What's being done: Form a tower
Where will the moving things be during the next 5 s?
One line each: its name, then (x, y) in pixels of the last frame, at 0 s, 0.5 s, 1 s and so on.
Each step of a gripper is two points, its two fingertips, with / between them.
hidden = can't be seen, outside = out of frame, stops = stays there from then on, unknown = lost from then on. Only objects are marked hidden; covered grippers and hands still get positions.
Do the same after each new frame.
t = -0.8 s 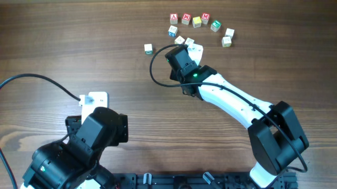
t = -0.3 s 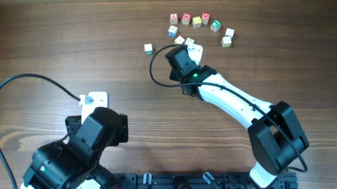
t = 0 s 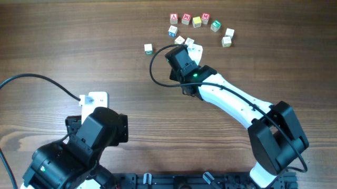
robot's left gripper: (87, 117)/(121, 117) (87, 117)/(121, 117) (87, 117)/(121, 117) (87, 117)/(121, 117) (87, 117)/(121, 117) (87, 117)/(121, 117) (87, 117)/(121, 117) (87, 117)/(121, 117) (87, 117)/(121, 117) (102, 107)/(130, 104) (98, 105)/(124, 102)
robot's right gripper: (183, 68)/(183, 68) (183, 68)/(183, 68) (182, 68)/(182, 68) (182, 68)/(182, 68) (187, 72)/(187, 72) (226, 62)/(260, 67) (289, 68)/(326, 78) (250, 95)/(277, 97) stops

